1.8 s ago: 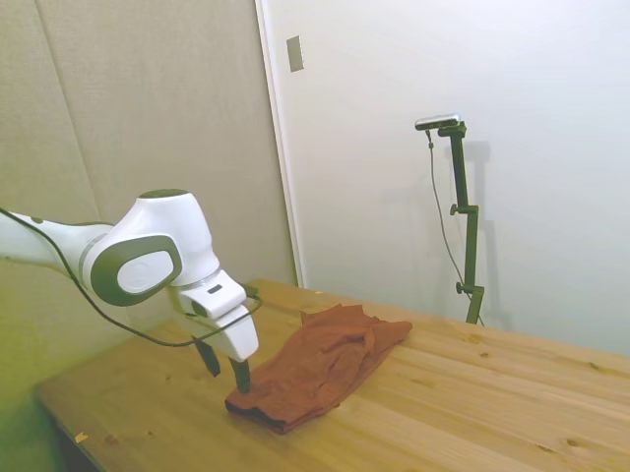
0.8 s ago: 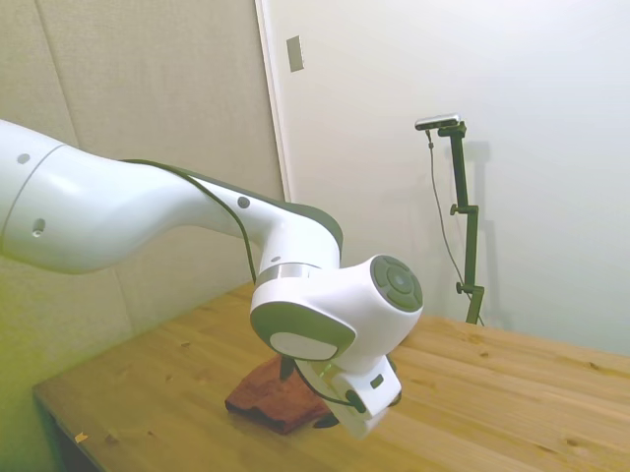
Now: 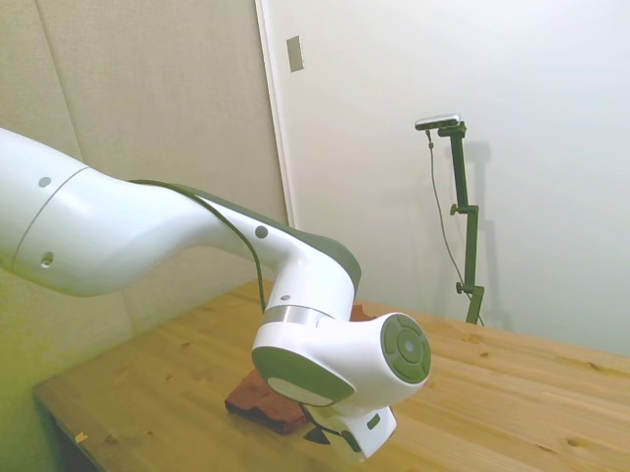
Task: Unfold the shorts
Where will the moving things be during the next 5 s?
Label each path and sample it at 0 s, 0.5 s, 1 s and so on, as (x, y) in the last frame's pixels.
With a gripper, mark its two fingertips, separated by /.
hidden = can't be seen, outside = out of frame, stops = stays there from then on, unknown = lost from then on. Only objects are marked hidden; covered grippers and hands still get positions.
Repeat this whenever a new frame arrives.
rust-brown shorts: (317, 366) (317, 366) (316, 366) (316, 366) (314, 366) (310, 365) (305, 365) (300, 366) stops
gripper: (307, 434)/(280, 392) (310, 416)/(285, 378) (297, 412)/(273, 375) (287, 408)/(272, 386) (280, 398)/(277, 394) (259, 361)/(259, 361) (236, 345)/(236, 345) (208, 354)/(208, 354) (209, 357)/(196, 349) (205, 345)/(180, 331) (225, 334)/(196, 316)

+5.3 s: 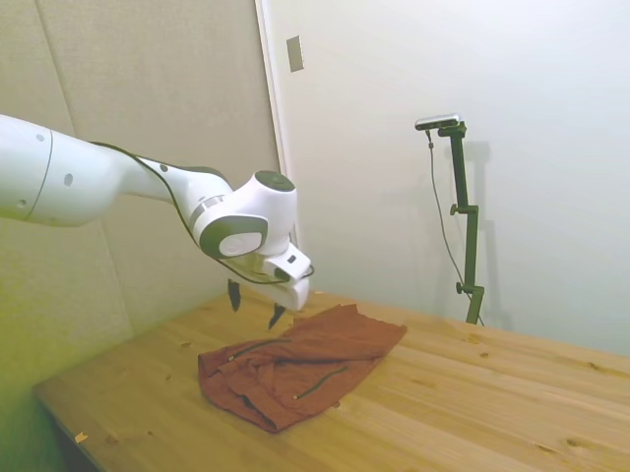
gripper: (279, 326)/(248, 309) (377, 346)/(348, 326) (395, 346)/(376, 325) (384, 354)/(366, 333) (384, 360)/(366, 339) (378, 356)/(368, 343) (379, 348)/(377, 346) (375, 345)/(375, 345) (374, 333)/(374, 333) (363, 287)/(363, 287) (332, 273)/(332, 273)

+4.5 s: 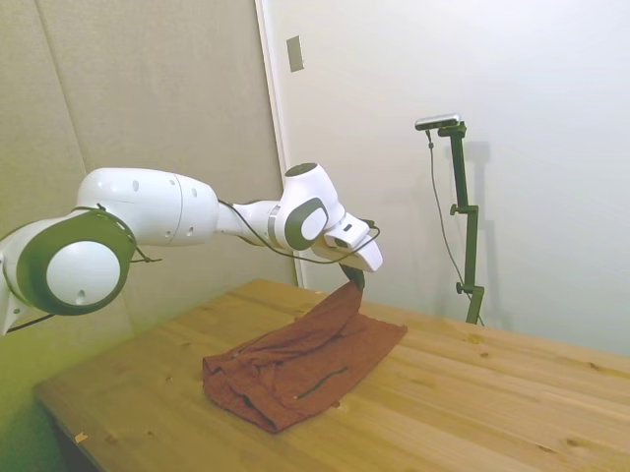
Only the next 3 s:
gripper: (363, 287)/(363, 287) (332, 273)/(332, 273) (307, 269)/(307, 269) (282, 268)/(282, 268) (271, 257)/(268, 257) (291, 261)/(279, 258) (286, 263)/(264, 257)

